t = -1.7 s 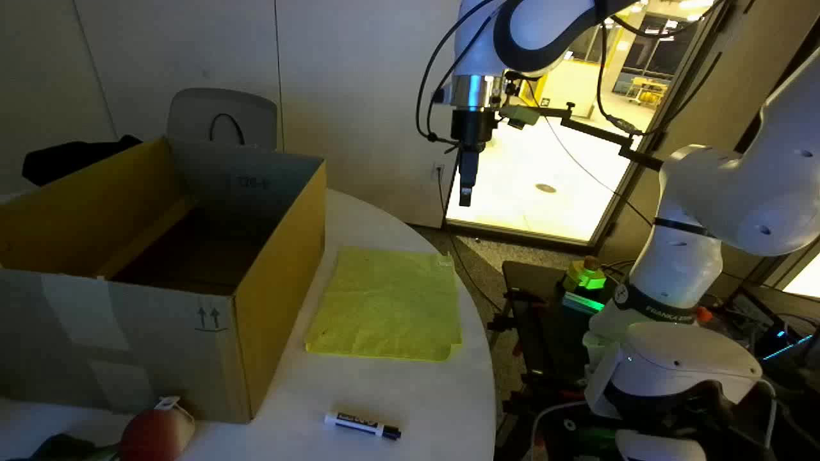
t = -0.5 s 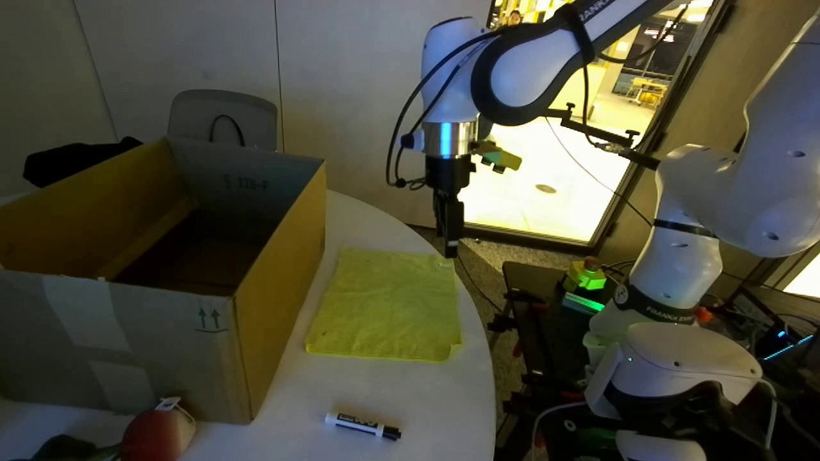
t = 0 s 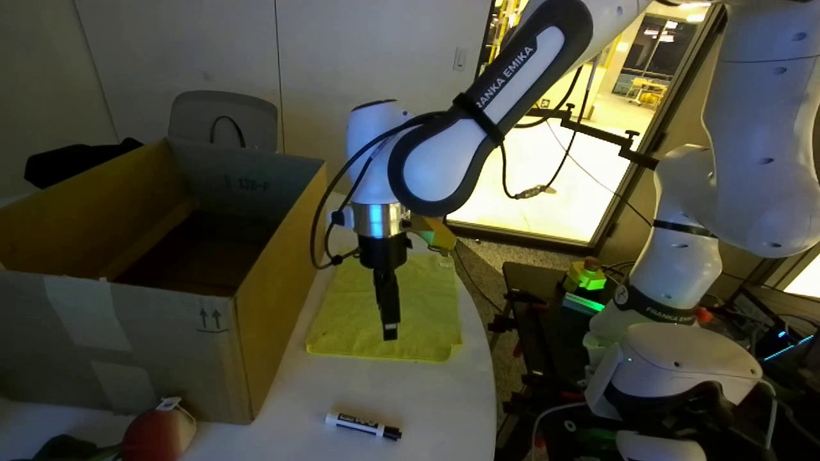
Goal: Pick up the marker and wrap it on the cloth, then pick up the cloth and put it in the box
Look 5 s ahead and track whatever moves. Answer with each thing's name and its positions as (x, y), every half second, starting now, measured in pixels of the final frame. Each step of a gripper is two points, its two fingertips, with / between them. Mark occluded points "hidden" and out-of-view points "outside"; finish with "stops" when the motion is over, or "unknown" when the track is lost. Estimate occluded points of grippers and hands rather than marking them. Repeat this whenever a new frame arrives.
white marker with black cap: (363, 425) (363, 425) (363, 425) (363, 425) (365, 424) (369, 420) (367, 387) (364, 317) (370, 309) (376, 301) (381, 295)
gripper: (385, 306)/(391, 334) (380, 339)/(395, 369) (395, 377)/(415, 412) (369, 416)/outside (353, 423)/outside (360, 426)/(364, 441) (366, 396)/(368, 402) (365, 322)/(366, 326) (382, 296)/(381, 299) (382, 295)/(382, 300) (386, 283)/(384, 302)

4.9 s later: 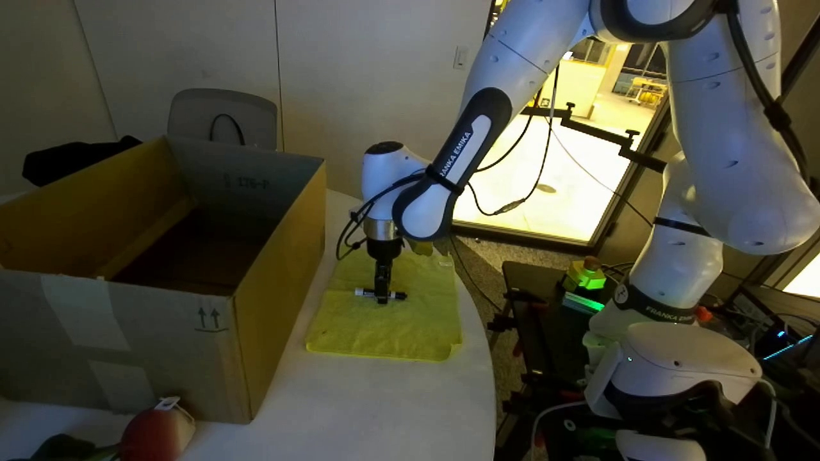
yellow cloth: (387, 305) (387, 305) (386, 307) (384, 310) (382, 312) (381, 310) (385, 299) (388, 282) (390, 272) stops
gripper: (385, 284)/(383, 302) (394, 281)/(392, 306) (393, 307)/(395, 334) (381, 337)/(385, 370) (373, 344)/(376, 376) (372, 347)/(373, 357) (377, 303)/(377, 306) (380, 261)/(378, 263) (396, 236)/(394, 237) (407, 240)/(396, 246) (416, 249)/(400, 264)

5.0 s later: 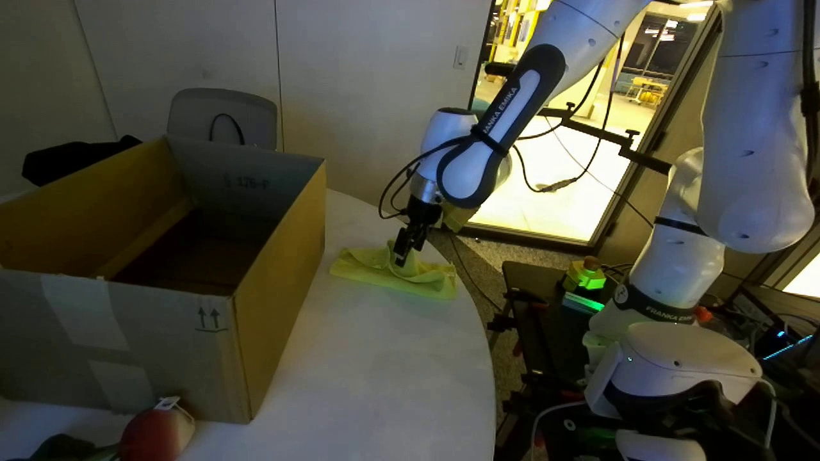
yellow cloth: (393, 270) (393, 270) (393, 270) (393, 270) (389, 269) (387, 267) (386, 263) (384, 257) (376, 253) (364, 257) (359, 262)
gripper: (416, 249)/(400, 264) (441, 264)/(431, 283) (451, 271)/(446, 292) (449, 278)/(448, 300) (441, 279)/(440, 297) (438, 282)/(438, 287) (440, 267)/(440, 269) (433, 242)/(433, 245) (407, 228)/(406, 230) (374, 246)/(373, 248) (360, 260)/(358, 262)

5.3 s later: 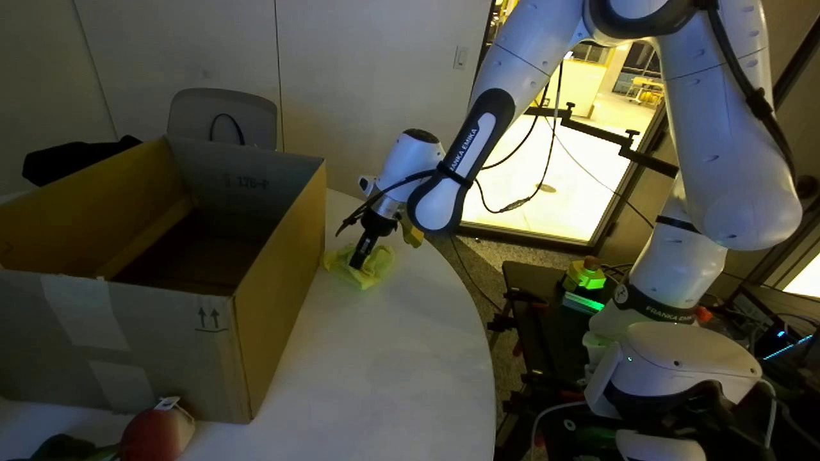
yellow cloth: (359, 264) (359, 267) (359, 268) (359, 268) (359, 268) (359, 268) (359, 266) (359, 265) (359, 263) (359, 259) (360, 240)
gripper: (356, 265)/(355, 267) (355, 263)/(350, 276) (361, 253)/(352, 272) (369, 244)/(363, 260) (376, 231)/(372, 246) (373, 242)/(370, 258) (361, 264)/(357, 283) (360, 267)/(357, 287) (362, 274)/(361, 283) (366, 275)/(366, 277) (364, 253)/(364, 255)

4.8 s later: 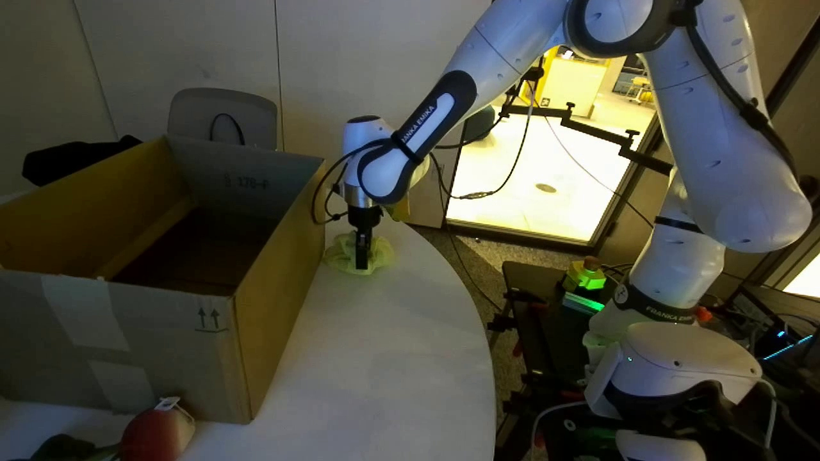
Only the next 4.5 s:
yellow cloth: (359, 254) (361, 220) (343, 193) (324, 167) (312, 147) (302, 133) (282, 125) (266, 177) hidden hidden
gripper: (366, 265)/(365, 267) (363, 231)/(362, 233) (347, 193)/(346, 195) (312, 165)/(310, 166) (291, 135)/(288, 135) (284, 123)/(281, 122) (258, 116)/(255, 116) (255, 174)/(251, 175) (260, 199)/(247, 217) (297, 162)/(286, 188)

